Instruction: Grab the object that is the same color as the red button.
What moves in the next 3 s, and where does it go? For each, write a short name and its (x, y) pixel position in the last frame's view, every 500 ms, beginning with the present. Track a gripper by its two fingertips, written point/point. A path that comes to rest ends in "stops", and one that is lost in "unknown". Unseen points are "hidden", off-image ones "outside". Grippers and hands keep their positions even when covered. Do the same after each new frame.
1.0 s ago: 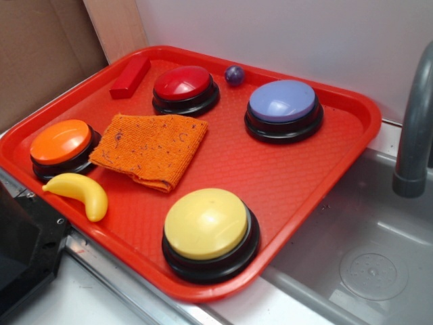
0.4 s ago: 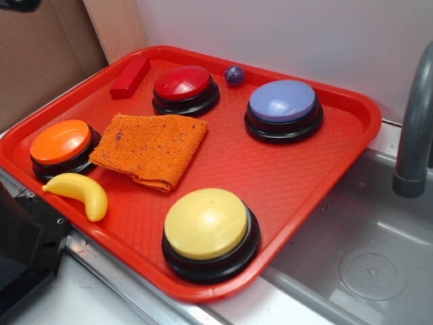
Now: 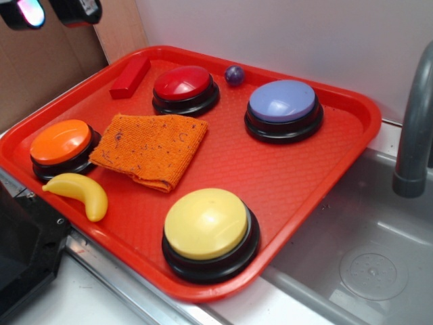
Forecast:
red rectangular block: (131, 78) (131, 78) (131, 78) (131, 78) (131, 78) (127, 62) (124, 46)
robot's right gripper: (38, 28)/(83, 24) (70, 53)/(115, 43) (86, 77)/(127, 65) (119, 90)/(157, 80) (125, 88)/(152, 80) (126, 89)/(153, 82) (120, 56)/(151, 48)

